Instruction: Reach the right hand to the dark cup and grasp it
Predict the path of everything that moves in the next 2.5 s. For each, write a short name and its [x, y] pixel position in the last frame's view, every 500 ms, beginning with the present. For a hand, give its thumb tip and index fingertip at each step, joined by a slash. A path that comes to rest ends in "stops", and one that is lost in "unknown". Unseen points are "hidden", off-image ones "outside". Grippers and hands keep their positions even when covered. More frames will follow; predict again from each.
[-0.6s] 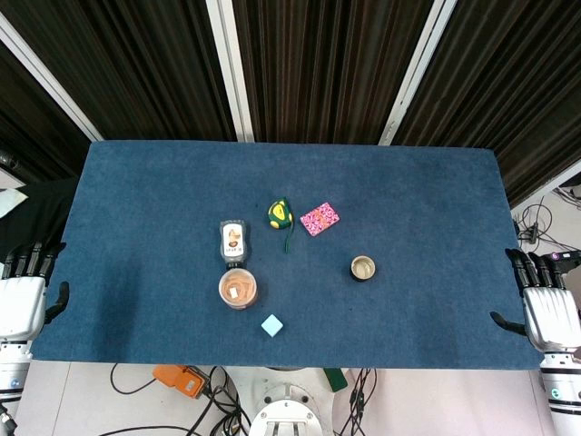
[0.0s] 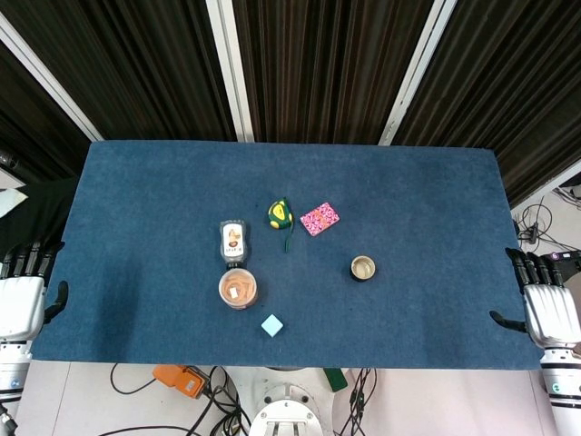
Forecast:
right robot hand: [491, 312]/[507, 249] [458, 310]/[463, 252] [399, 292]/[388, 245] [372, 281]/[361, 246] [366, 279]/[357, 250] [362, 276]/[352, 248]

